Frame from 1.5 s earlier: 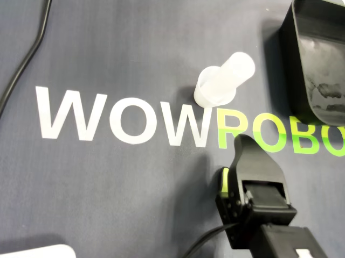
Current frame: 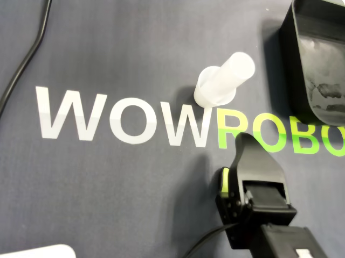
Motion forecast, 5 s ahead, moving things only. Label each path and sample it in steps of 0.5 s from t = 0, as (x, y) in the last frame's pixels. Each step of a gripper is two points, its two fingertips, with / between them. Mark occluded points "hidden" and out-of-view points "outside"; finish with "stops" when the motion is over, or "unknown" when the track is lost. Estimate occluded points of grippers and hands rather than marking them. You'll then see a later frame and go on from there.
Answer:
gripper: (227, 147)/(221, 167) (227, 147)/(221, 167) (227, 147)/(221, 167) (227, 147)/(221, 167) (227, 147)/(221, 167) (227, 147)/(221, 167) (227, 147)/(221, 167) (230, 142)/(223, 162) (240, 105)/(241, 125) (244, 70)/(270, 78) (227, 59)/(255, 63)

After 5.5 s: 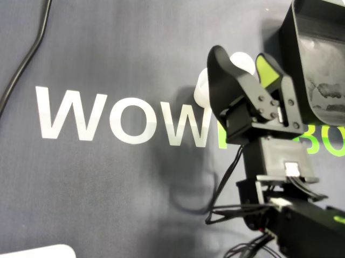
translucent white tube: (227, 78) (227, 78) (227, 78) (227, 78) (229, 79) (234, 82) (232, 81) (262, 42) hidden hidden hidden
gripper: (215, 48)/(241, 52) (208, 50)/(231, 53) (200, 50)/(219, 51) (205, 57)/(222, 58) (213, 58)/(223, 59) (219, 59)/(222, 60) (217, 56)/(221, 57) (251, 4)/(256, 5) outside outside outside

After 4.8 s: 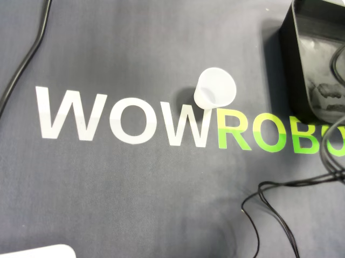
translucent white tube: hidden hidden hidden hidden (337, 31) (285, 37) (253, 45) (240, 52) (231, 60) (226, 68) (227, 72)
gripper: outside outside outside outside outside outside (227, 22)/(231, 23) (217, 29)/(222, 30) (214, 35)/(218, 35) (207, 46)/(212, 46) (197, 48)/(214, 48)

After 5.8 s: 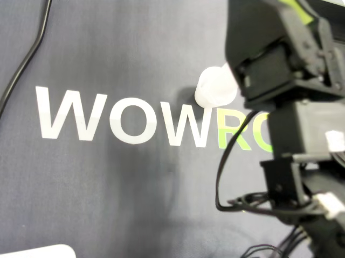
gripper: outside (278, 58)/(269, 81) (234, 141)/(231, 159) (223, 152)/(221, 171) (218, 152)/(216, 170) (218, 152)/(216, 170) (222, 152)/(219, 170) stops

